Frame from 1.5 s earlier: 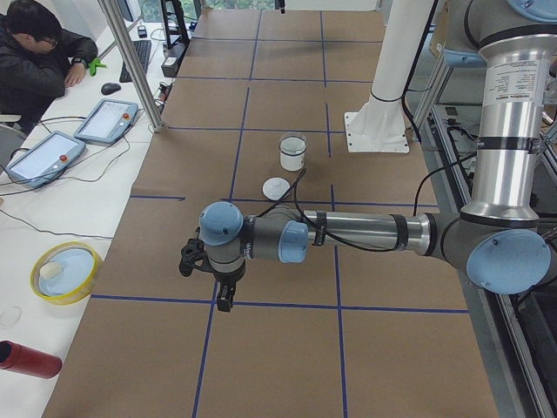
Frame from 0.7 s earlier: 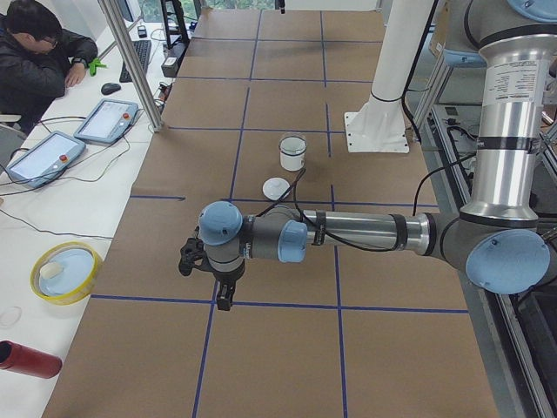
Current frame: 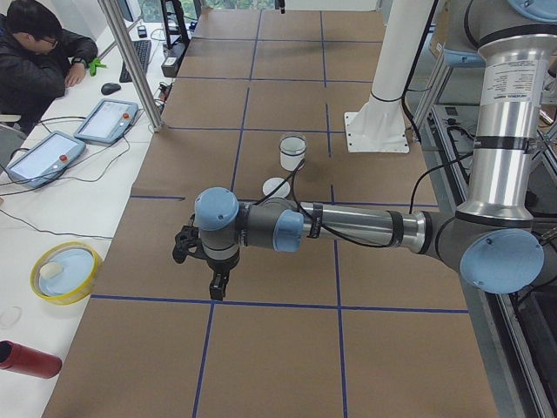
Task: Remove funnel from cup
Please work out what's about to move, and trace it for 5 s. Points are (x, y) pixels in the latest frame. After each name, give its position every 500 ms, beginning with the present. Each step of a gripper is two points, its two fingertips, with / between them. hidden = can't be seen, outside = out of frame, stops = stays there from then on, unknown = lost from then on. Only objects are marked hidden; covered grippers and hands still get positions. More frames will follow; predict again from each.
robot's left gripper: (222, 295)/(231, 264) (217, 252)/(225, 223) (229, 199)/(237, 174) (248, 158)/(254, 138) (272, 132)/(275, 116) (286, 131)/(289, 116) (289, 139)/(290, 125) (289, 142)/(291, 128) (291, 142)/(292, 133) (292, 141)/(292, 135) (295, 136)/(295, 135)

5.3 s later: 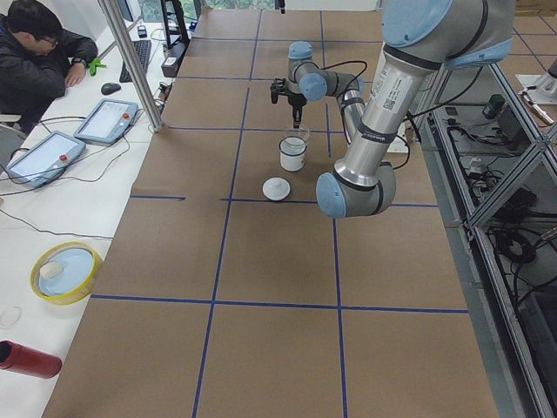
clear funnel: (296, 137) (280, 125) (265, 113) (245, 115) (222, 131) (212, 148) (205, 162) (205, 170) (209, 172) stops
robot's left gripper: (297, 129)/(297, 128) (290, 113)/(290, 112) (267, 99)/(267, 98) (236, 99)/(236, 98) (212, 119)/(212, 118) (202, 138)/(202, 137) (198, 151)/(197, 150) (197, 159)/(196, 157) (204, 164)/(193, 149) (209, 166)/(197, 147) (227, 170)/(216, 152)

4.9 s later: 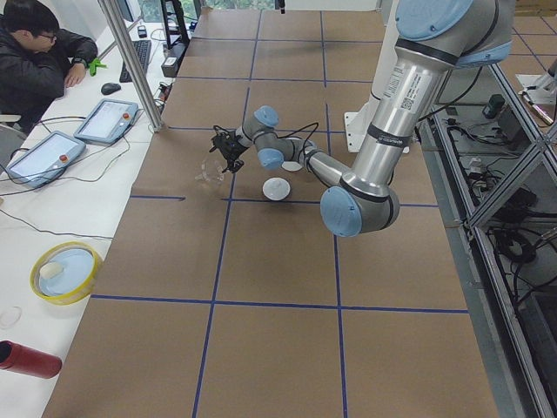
white round lid: (276, 189) (276, 189) (276, 189) (276, 189) (276, 189) (276, 189) (276, 189) (276, 188) (277, 184) (275, 168) (283, 150)
robot's left gripper: (223, 172)/(212, 153) (243, 166)/(234, 149) (259, 181)/(255, 164) (267, 187)/(264, 170) (273, 190)/(270, 173) (273, 192)/(271, 177) (275, 191)/(273, 178) (276, 189)/(274, 178) (278, 185)/(276, 178) (275, 169)/(273, 162) (280, 143)/(278, 137)

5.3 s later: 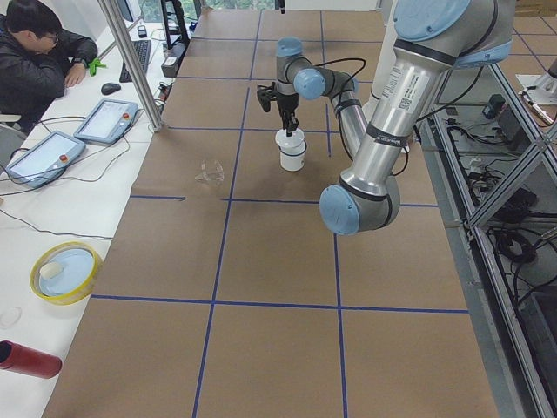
robot's left gripper: (289, 137)/(286, 131) (294, 137)/(291, 132) (293, 140)/(290, 134) (293, 140)/(290, 135) (294, 142)/(287, 128) (280, 137)/(275, 121) (247, 153)/(251, 136) (216, 202)/(225, 180) (211, 269)/(221, 241) (221, 306)/(232, 275) (230, 318)/(239, 286)

